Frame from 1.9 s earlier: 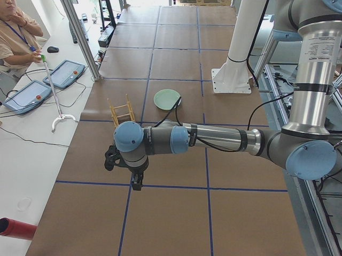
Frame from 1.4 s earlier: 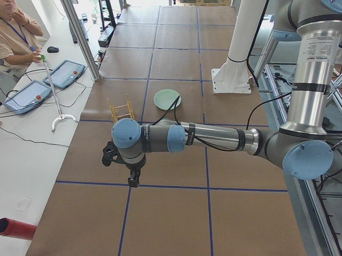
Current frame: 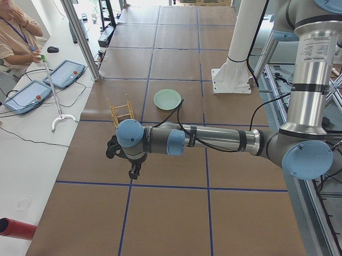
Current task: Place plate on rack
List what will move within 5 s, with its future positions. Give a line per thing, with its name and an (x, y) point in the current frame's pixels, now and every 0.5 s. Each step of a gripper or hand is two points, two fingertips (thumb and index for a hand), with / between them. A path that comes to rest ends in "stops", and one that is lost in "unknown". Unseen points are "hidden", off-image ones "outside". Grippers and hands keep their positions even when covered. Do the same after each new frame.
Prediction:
light green plate: (167, 99) (167, 99) (167, 99) (167, 99) (167, 99) (166, 99) (165, 98) (161, 96) (142, 84) (123, 73) (112, 74)
robot's left gripper: (138, 174)/(144, 155) (139, 144)/(142, 127) (145, 115)/(144, 101) (158, 98)/(154, 87) (163, 96)/(159, 88) (164, 96)/(161, 89) (163, 94)/(162, 92) (154, 80)/(153, 79) (132, 54)/(132, 54) (121, 50)/(121, 49) (111, 56)/(111, 56)

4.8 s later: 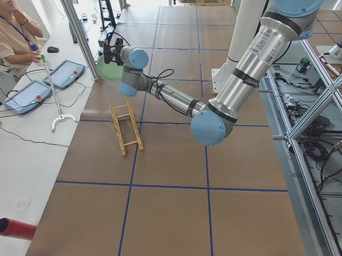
light green plate: (113, 67) (111, 81) (110, 87) (109, 89) (109, 91) (110, 93) (112, 95) (114, 98) (116, 99) stops
human hand on the right: (16, 10)/(12, 11) (16, 11)/(13, 12) (22, 13)/(20, 14) (30, 16)/(31, 18) (38, 20)/(42, 22) outside outside outside outside outside outside
robot's left gripper: (114, 52)/(114, 51) (112, 65)/(112, 64) (113, 74)/(113, 74) (111, 75)/(111, 74) (111, 75)/(111, 75) (113, 78)/(113, 77) (115, 82)/(115, 81) (116, 85)/(116, 84) (117, 86)/(117, 86) (117, 88)/(117, 85) (112, 91)/(113, 75)

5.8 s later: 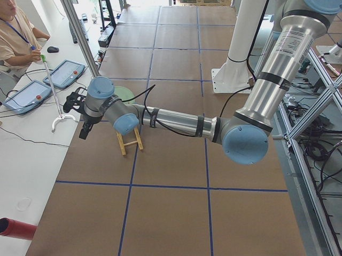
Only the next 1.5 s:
robot's left gripper: (84, 137)/(93, 121) (104, 178)/(113, 160) (140, 193)/(145, 173) (140, 182)/(144, 162)

